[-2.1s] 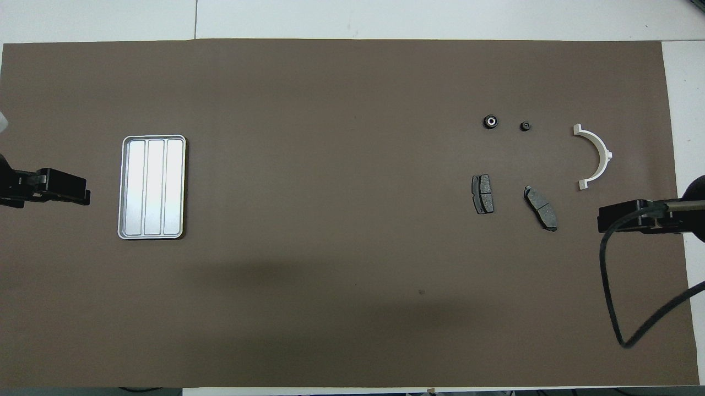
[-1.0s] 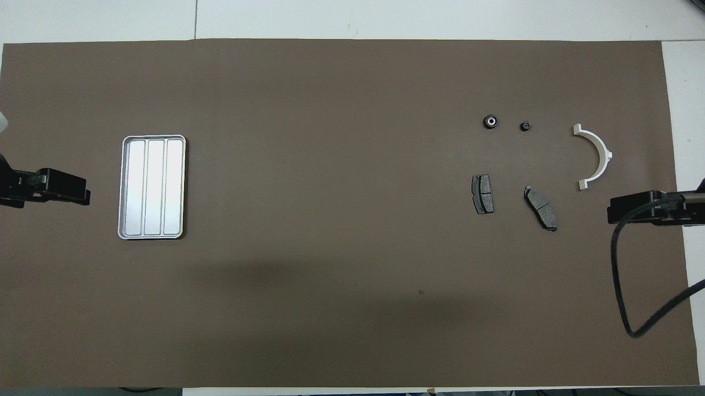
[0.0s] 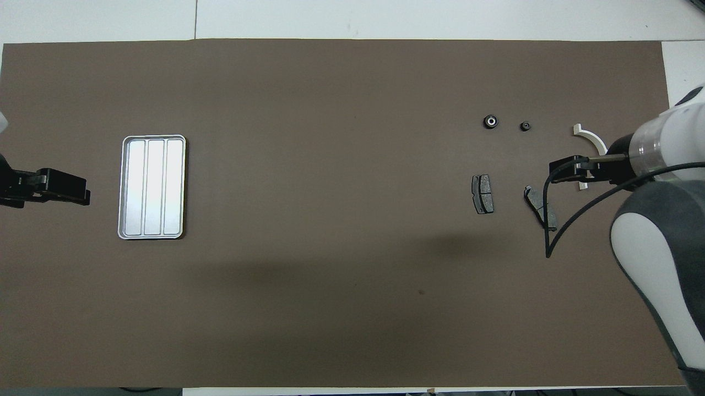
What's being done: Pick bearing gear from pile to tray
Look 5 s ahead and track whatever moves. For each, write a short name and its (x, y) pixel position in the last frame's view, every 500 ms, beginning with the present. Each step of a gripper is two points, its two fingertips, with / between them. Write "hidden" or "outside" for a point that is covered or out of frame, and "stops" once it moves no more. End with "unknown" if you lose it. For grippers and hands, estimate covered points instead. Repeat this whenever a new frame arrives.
robot's right gripper: (607, 176)/(553, 176) (559, 154)/(515, 149) (526, 136)/(488, 129) (506, 132)/(471, 122) (504, 131)/(474, 121) (498, 127)/(485, 123) (506, 135)/(492, 131) (439, 158)/(423, 152) (327, 202)/(315, 190) (318, 207)/(308, 196) (324, 211)/(309, 194)

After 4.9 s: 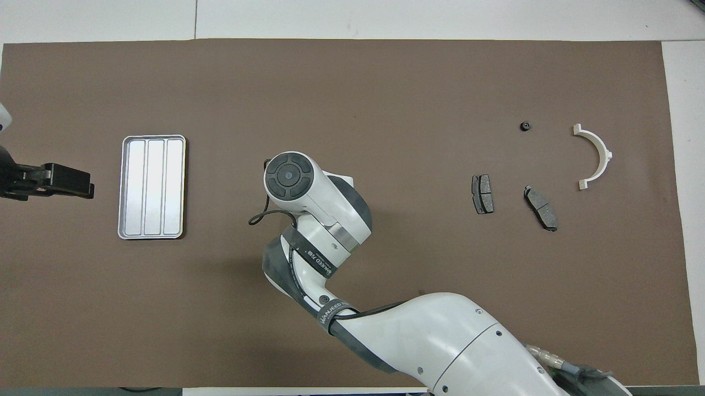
robot's left gripper: (87, 191)/(24, 193) (99, 182)/(37, 185) (235, 177)/(183, 182) (321, 185)/(281, 190) (337, 196)/(299, 201) (338, 207)/(304, 211) (328, 200)/(304, 204) (309, 195)/(296, 197) (128, 185)/(112, 184) (137, 213)/(123, 211) (149, 211)/(135, 210)
robot's right gripper: (321, 208)/(311, 197) (368, 191)/(341, 163) (526, 130)/(483, 113) (550, 137)/(512, 123) (552, 131)/(516, 117) (543, 130)/(515, 118) (530, 125)/(521, 121) (536, 131)/(527, 128) (552, 129)/(540, 127) (446, 156)/(435, 150) (349, 190)/(341, 182)

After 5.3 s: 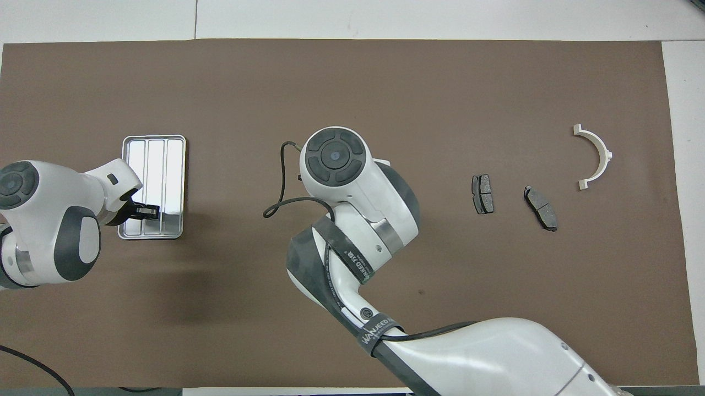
robot's left gripper: (153, 213)/(139, 211) (156, 214)/(141, 212) (178, 190)/(137, 190) (233, 176)/(192, 182) (322, 191)/(284, 199) (326, 186)/(289, 194) (330, 194)/(304, 200) (318, 193)/(309, 196) (237, 159)/(227, 161) (133, 162)/(122, 162) (144, 173)/(134, 173)
robot's right gripper: (338, 197)/(331, 189) (324, 197)/(318, 190) (330, 201)/(315, 184) (387, 169)/(356, 140) (502, 119)/(458, 108) (558, 112)/(512, 112) (601, 122)/(549, 125) (646, 171)/(585, 175) (640, 174)/(580, 177) (643, 173)/(582, 177) (648, 173)/(585, 177)

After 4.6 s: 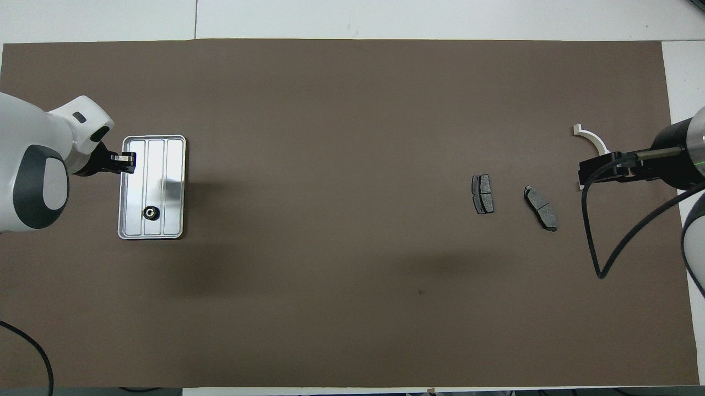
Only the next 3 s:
robot's left gripper: (129, 167)/(119, 168) (147, 173)/(137, 173) (153, 175)/(143, 175) (157, 173)/(126, 173) (87, 149)/(34, 155) (69, 179)/(11, 186) (69, 180)/(10, 187)

